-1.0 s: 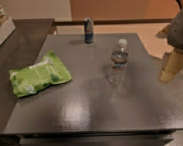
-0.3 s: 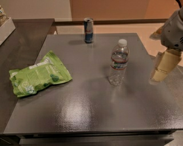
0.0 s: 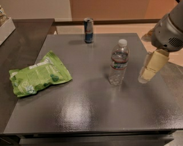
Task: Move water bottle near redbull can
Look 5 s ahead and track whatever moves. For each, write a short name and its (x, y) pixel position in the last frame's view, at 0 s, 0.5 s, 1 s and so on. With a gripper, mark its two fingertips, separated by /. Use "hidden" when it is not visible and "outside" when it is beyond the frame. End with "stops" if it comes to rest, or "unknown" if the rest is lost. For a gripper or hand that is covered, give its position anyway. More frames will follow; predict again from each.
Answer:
clear plastic water bottle: (118, 63) (118, 63) (118, 63) (117, 63) (114, 54) (111, 43) (108, 32) (105, 30) (103, 29) (102, 29) (102, 29)
robot gripper: (142, 81)/(142, 39) (128, 78)/(131, 40) (117, 74)/(120, 42) (111, 64)/(115, 53) (108, 54)/(112, 45) (104, 42)/(108, 34) (101, 31)/(105, 24) (99, 28)/(103, 22) (96, 25)/(101, 21) stops

